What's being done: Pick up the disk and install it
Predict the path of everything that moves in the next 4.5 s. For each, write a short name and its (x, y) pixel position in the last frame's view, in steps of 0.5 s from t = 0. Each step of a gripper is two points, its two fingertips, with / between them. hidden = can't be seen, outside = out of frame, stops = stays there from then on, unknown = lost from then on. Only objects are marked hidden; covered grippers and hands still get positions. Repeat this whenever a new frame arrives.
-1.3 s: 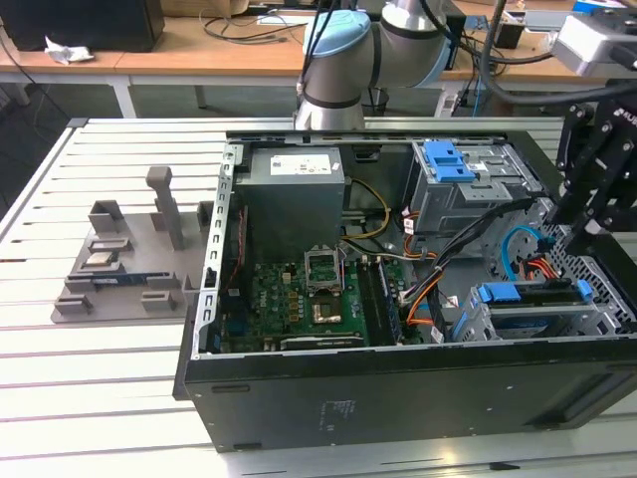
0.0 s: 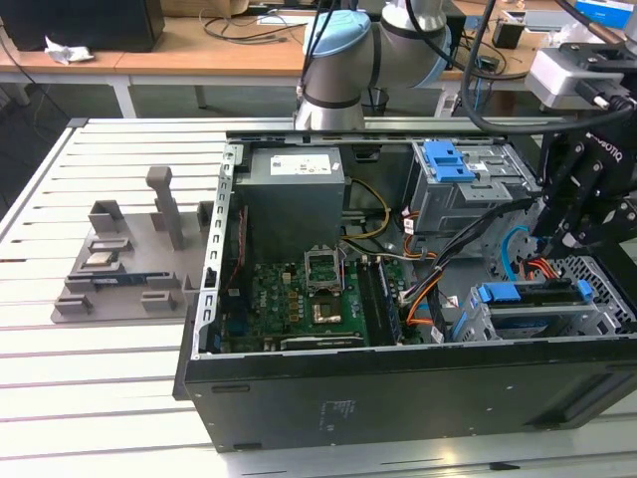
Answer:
blue SATA cable: (519, 247) (519, 247) (519, 247) (518, 251) (517, 254) (517, 257) stops
black robot gripper: (533, 234)/(547, 257) (535, 238)/(544, 254) (536, 242)/(541, 251) (536, 251)/(541, 260) (535, 260)/(540, 269) (534, 269)/(539, 277) (534, 272)/(539, 281) (533, 275)/(538, 284) (533, 278)/(538, 287) (532, 280)/(538, 289)

